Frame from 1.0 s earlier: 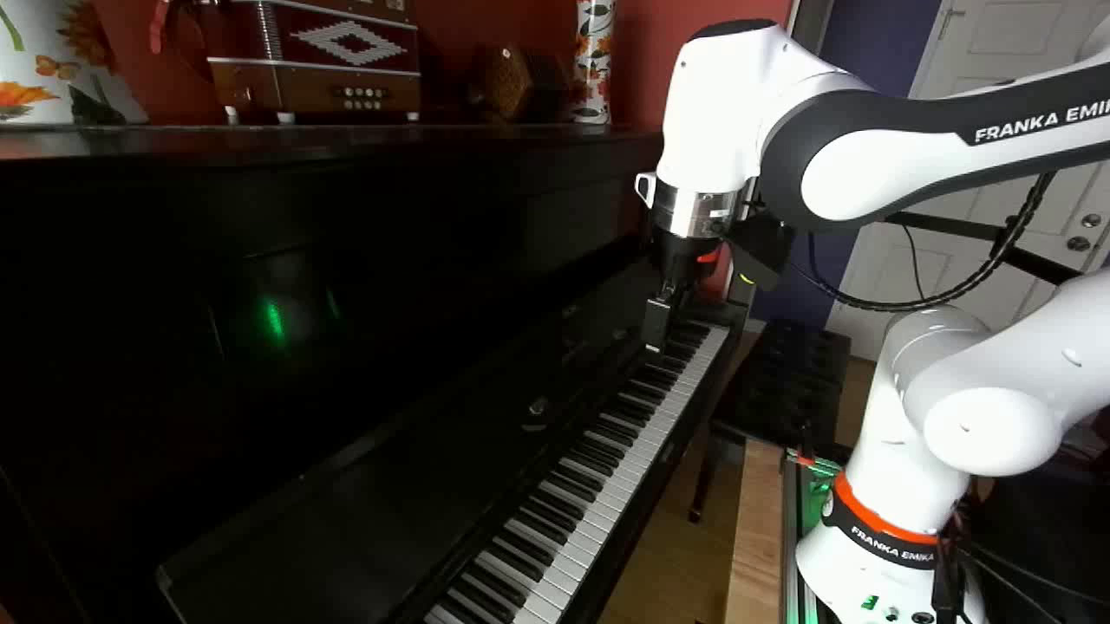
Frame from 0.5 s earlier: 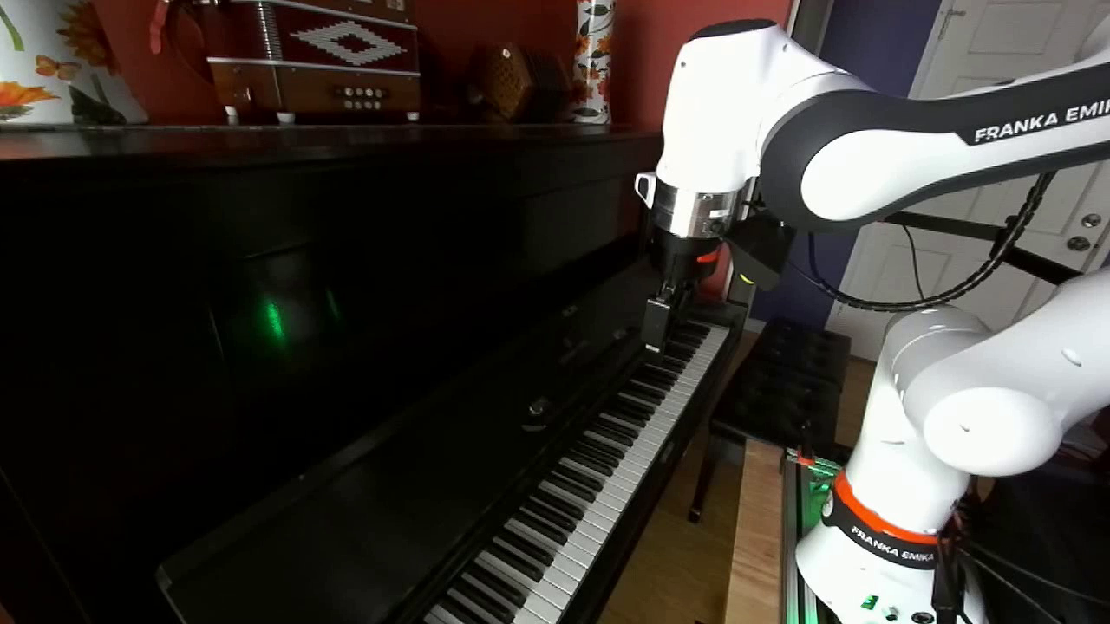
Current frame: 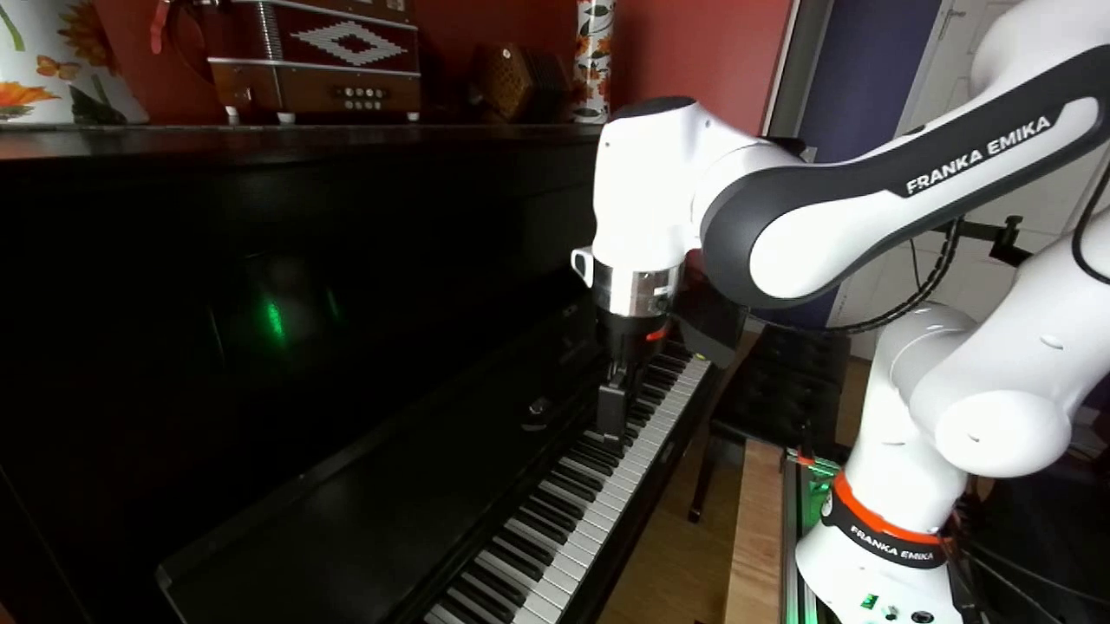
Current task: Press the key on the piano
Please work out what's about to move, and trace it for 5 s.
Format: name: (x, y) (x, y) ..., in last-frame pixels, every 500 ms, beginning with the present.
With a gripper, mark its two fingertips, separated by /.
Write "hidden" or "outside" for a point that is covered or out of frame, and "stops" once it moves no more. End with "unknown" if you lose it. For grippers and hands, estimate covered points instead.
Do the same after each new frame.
gripper: (631, 396)/(613, 444) (573, 509)/(558, 578) (558, 529)/(542, 600) (531, 549)/(512, 601) (517, 578)/(511, 592) (507, 590)/(507, 590) (502, 588)/(502, 588) (502, 587)/(502, 588) (502, 589)/(502, 590) (501, 572)/(493, 588) (524, 535)/(503, 587)

